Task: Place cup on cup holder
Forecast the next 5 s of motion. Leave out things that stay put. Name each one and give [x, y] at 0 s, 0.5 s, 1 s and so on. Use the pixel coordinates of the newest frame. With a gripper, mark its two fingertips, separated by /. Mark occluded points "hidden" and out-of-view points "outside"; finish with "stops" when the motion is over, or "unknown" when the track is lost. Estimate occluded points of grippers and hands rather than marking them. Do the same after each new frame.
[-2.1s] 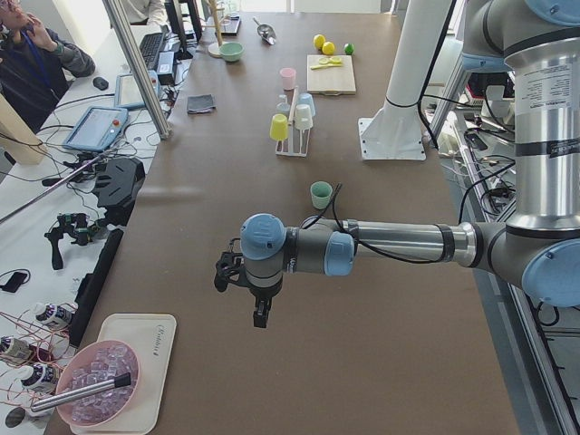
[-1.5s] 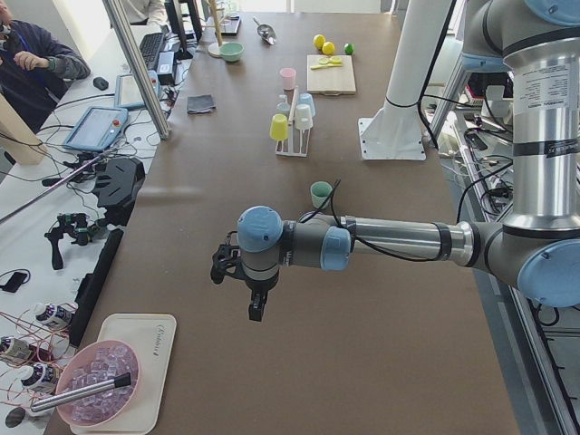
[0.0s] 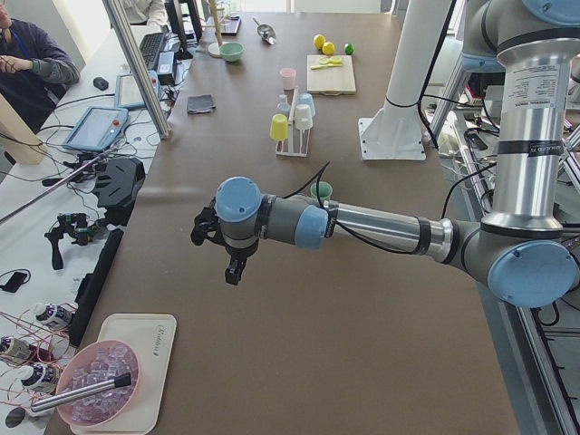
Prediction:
robot's left gripper: [237, 279]/[248, 248] [239, 268]/[253, 240] [239, 267]/[254, 239] [240, 264]/[255, 236] [239, 261]/[255, 234] [240, 260]/[255, 233] [241, 239]/[252, 211] [250, 210]/[253, 185] [260, 203]/[259, 181] [269, 203]/[266, 183] [280, 208]/[275, 189]
robot's right gripper: [283, 0]/outside [282, 4]/outside [276, 12]/[273, 2] [266, 30]/[261, 21] [269, 51]/[261, 42] [270, 57]/[260, 50] [275, 64]/[264, 60] [279, 73]/[270, 69] [282, 79]/[273, 74] [285, 83]/[277, 78] [288, 83]/[279, 78]

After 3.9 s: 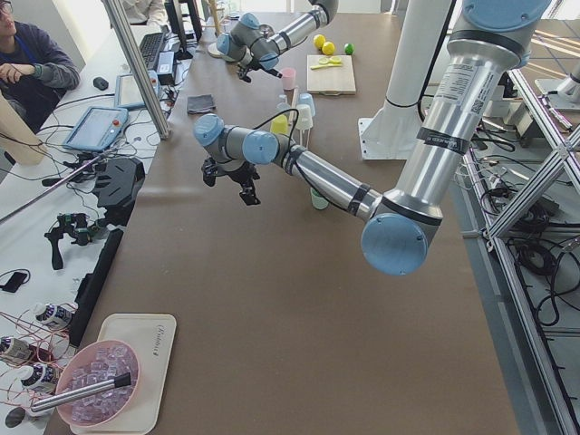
pink cup: [288, 79] [288, 79] [288, 79] [288, 79] [288, 79] [288, 79] [288, 79] [286, 73] [277, 58] [268, 50] [259, 50]
robot's left gripper: [258, 203]/[258, 181] [267, 202]/[263, 181] [277, 206]/[272, 186] [288, 212]/[284, 192] [297, 209]/[291, 190] [303, 208]/[298, 189] [312, 209]/[306, 191] [316, 209]/[311, 191] [319, 209]/[314, 191] stops
robot's right gripper: [282, 78]/[273, 73] [284, 82]/[275, 76] [287, 84]/[279, 78] [288, 83]/[280, 78] [291, 85]/[282, 80] [292, 85]/[283, 80] [292, 84]/[285, 80] [290, 81]/[283, 77] [282, 66]/[275, 62] [269, 52]/[262, 48] [257, 51]/[251, 47]

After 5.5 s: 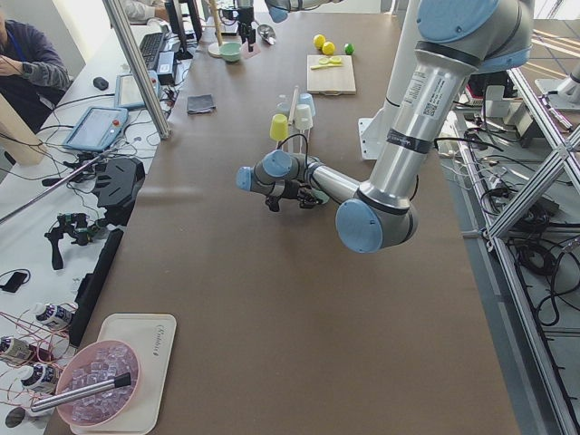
green cup: [319, 190] [308, 181] [298, 173] [287, 165] [276, 159] [265, 154] hidden hidden hidden hidden hidden
pink cup: [250, 50] [244, 55] [238, 60] [236, 66] [245, 70] [253, 75] [263, 81] [270, 84] [275, 85] [279, 87] [281, 89]
robot's left gripper: [321, 202]/[317, 190] [312, 201]/[308, 188] [298, 195]/[293, 181] [286, 178]/[282, 163] [272, 169]/[271, 153] [254, 167]/[255, 151] [240, 161]/[244, 144] [239, 150]/[247, 134] [248, 145]/[260, 130] [247, 128]/[262, 118] [271, 98]/[289, 92]
robot's right gripper: [250, 53]/[245, 50] [246, 50]/[240, 46] [239, 51]/[231, 47] [237, 68]/[228, 64] [246, 71]/[237, 67] [258, 75]/[248, 72] [267, 81]/[257, 77] [279, 86]/[268, 80] [284, 88]/[273, 82] stops

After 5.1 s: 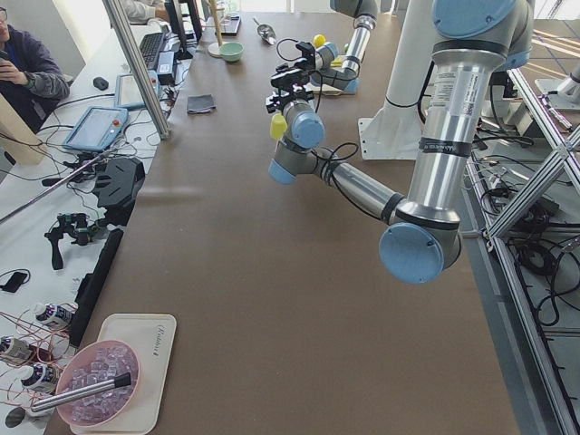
green cup: hidden hidden hidden [304, 97] [305, 100] [307, 102] [306, 105] [305, 106] [305, 111] [305, 115] [306, 123]
pink cup: [281, 90] [282, 94] [282, 98] stops
robot's left gripper: [276, 93]/[294, 88] [287, 86]/[306, 84] [295, 88]/[312, 87] [296, 95]/[312, 94] [303, 99]/[318, 97] [300, 99]/[316, 97] [297, 103]/[312, 101] stops
robot's right gripper: [286, 87]/[271, 79] [281, 78]/[266, 71] [271, 64]/[258, 59] [267, 38]/[263, 34] [269, 28]/[271, 20] [273, 17]/[278, 8] [272, 11]/[278, 2] [273, 8]/outside [275, 6]/outside [281, 6]/outside [281, 6]/outside

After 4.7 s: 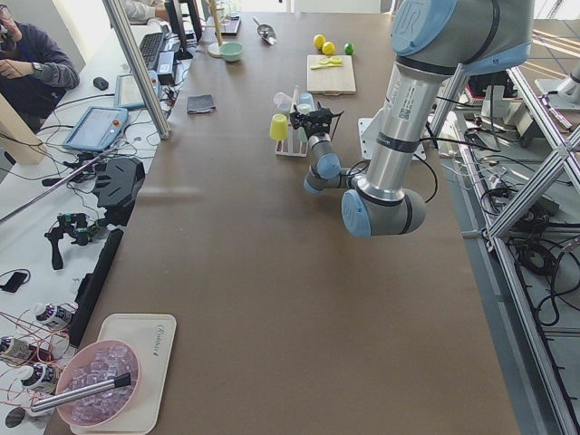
robot's left gripper: [295, 106]/[316, 104] [292, 102]/[313, 100] [276, 99]/[298, 96] [247, 114]/[268, 108] [234, 153]/[252, 142] [232, 191]/[246, 177] [233, 242]/[243, 221] [248, 290]/[256, 262] [259, 304]/[262, 271] [261, 318]/[266, 285] [262, 326]/[270, 293]

